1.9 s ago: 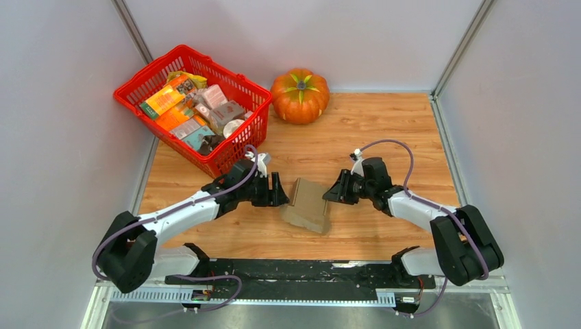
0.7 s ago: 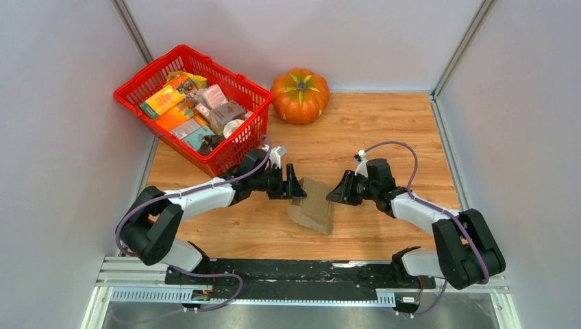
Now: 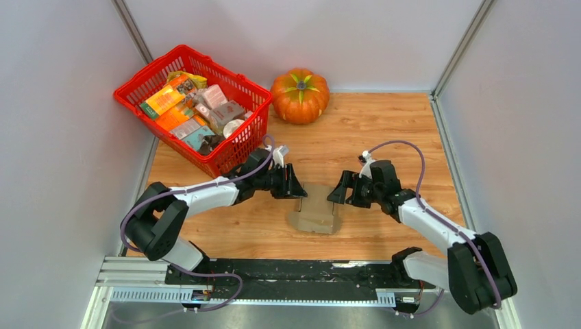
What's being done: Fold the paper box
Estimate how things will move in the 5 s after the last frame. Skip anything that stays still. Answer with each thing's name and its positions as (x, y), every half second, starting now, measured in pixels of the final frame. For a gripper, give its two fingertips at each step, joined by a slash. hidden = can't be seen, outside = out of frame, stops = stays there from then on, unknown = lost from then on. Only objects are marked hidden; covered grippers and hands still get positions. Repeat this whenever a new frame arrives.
brown cardboard box: (316, 207) (317, 208) (318, 208) (319, 207) (317, 201) (317, 194) stops
robot's left gripper: (300, 196)/(307, 195) (293, 197)/(302, 196) (287, 200)/(295, 200) (288, 202)/(295, 203) (286, 202)/(298, 202) (279, 190)/(292, 192) (293, 185)/(303, 198) (301, 192)/(307, 207) (278, 175)/(297, 182) (285, 199)/(297, 186) (292, 198)/(300, 182)
robot's right gripper: (327, 198)/(345, 201) (326, 194)/(346, 194) (333, 190)/(339, 191) (332, 186)/(335, 187) (330, 181)/(331, 181) (328, 177)/(329, 177) (327, 174)/(328, 175) stops

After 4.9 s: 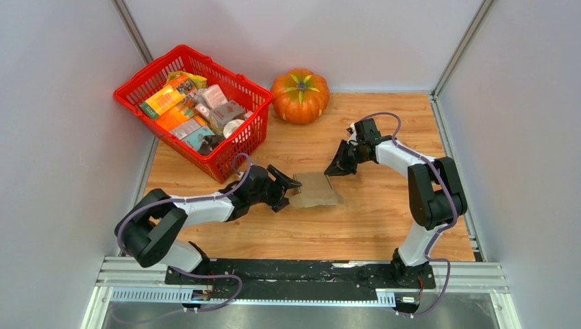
brown cardboard box: (316, 190) (317, 189) (319, 188) (319, 188) (319, 190) (317, 198) (314, 200) (315, 201) (314, 204) (311, 205) (306, 206)
robot's left gripper: (291, 199)/(300, 183) (300, 197)/(306, 181) (303, 195)/(305, 182) (303, 197)/(305, 185) (304, 197)/(305, 184) (302, 205)/(304, 191) (299, 208)/(303, 194) (299, 208)/(302, 194) (298, 210)/(302, 196) (298, 210)/(301, 196) (289, 209)/(294, 194)
robot's right gripper: (326, 172)/(327, 173) (326, 170)/(327, 171) (322, 174)/(338, 187) (330, 181)/(343, 193) (338, 175)/(357, 182) (309, 209)/(326, 180) (311, 231)/(313, 201) (308, 225)/(309, 198) (309, 221)/(310, 197) (307, 218)/(308, 202) (303, 217)/(304, 202)

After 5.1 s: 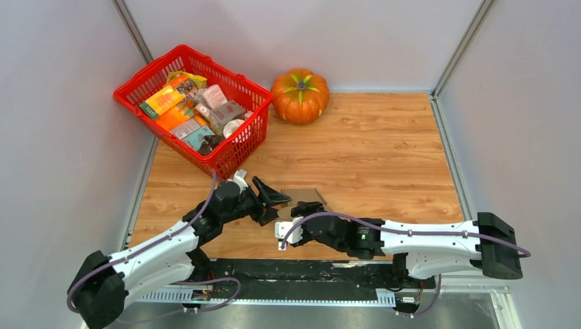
brown cardboard box: (304, 206) (310, 216) (311, 224) (311, 228) stops
robot's left gripper: (282, 210)/(289, 197) (265, 211)/(273, 201) (236, 203)/(247, 199) (255, 211)/(265, 211) (271, 216)/(279, 219) (283, 210)/(292, 218) (284, 213)/(294, 224) (286, 213)/(295, 223) (287, 216)/(292, 221) (291, 219)/(292, 221) (285, 216)/(293, 224)
robot's right gripper: (299, 219)/(300, 204) (306, 227)/(306, 212) (307, 231)/(308, 216) (302, 239)/(304, 213) (306, 236)/(310, 209) (311, 234)/(319, 206) (308, 231)/(318, 204) (309, 232)/(319, 205) (309, 233)/(319, 206) (307, 231)/(318, 205) (307, 226)/(327, 207)

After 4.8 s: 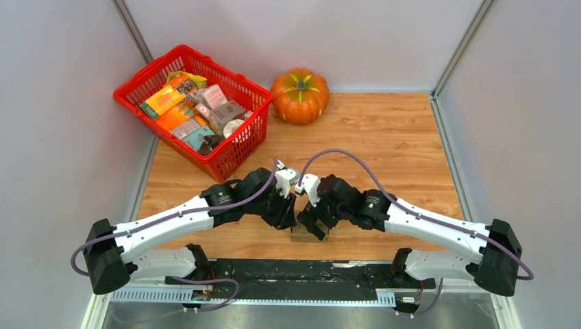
robot's left gripper: (289, 218)/(296, 224) (280, 218)/(291, 228) (284, 215)/(294, 224) (307, 199)/(315, 204) (316, 209)/(322, 212) (318, 210)/(324, 213) (318, 213)/(323, 216) (318, 215)/(323, 218) (317, 216)/(323, 218) (317, 215)/(322, 218) (292, 199)/(300, 205)
robot's right gripper: (308, 229)/(323, 205) (315, 224)/(337, 211) (325, 228)/(342, 220) (327, 227)/(339, 221) (330, 224)/(335, 222) (330, 221)/(331, 220) (327, 220)/(328, 220) (324, 219)/(325, 218) (325, 221)/(325, 221) stops

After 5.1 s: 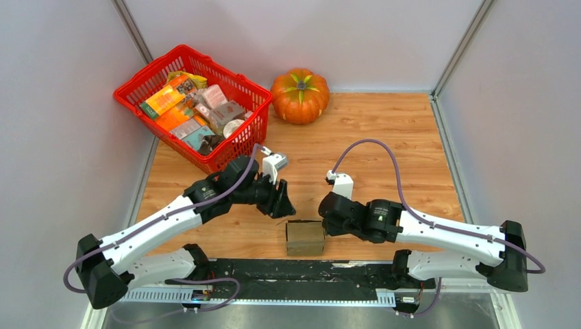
robot's left gripper: (287, 206)/(295, 212) (276, 221)/(286, 232) (276, 215)/(284, 225) (282, 224)/(284, 226) (285, 228)/(285, 228) (288, 229)/(288, 229) (290, 225)/(290, 225) (291, 221)/(291, 221) (284, 225)/(292, 228) (297, 210)/(301, 212) (302, 232)/(303, 232)

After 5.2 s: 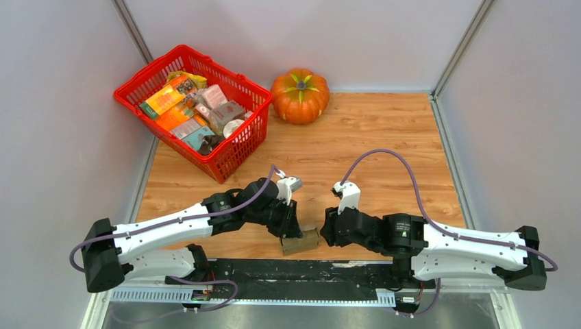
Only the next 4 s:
brown cardboard box: (300, 240) (299, 239) (298, 240) (298, 240) (298, 240) (297, 240) (296, 237) (299, 216) (302, 196)
robot's left gripper: (301, 235)/(302, 235) (299, 237)/(301, 238) (299, 220)/(300, 221) (291, 235)/(292, 235) (287, 232)/(288, 232) (279, 237)/(283, 238) (265, 235)/(279, 238) (280, 234)/(288, 236) (284, 215)/(292, 217)
robot's right gripper: (321, 232)/(331, 228) (312, 217)/(314, 217) (303, 220)/(305, 220) (311, 230)/(312, 230) (309, 227)/(310, 227) (312, 234)/(315, 233) (307, 228)/(323, 223) (307, 231)/(314, 229) (312, 217)/(318, 215)

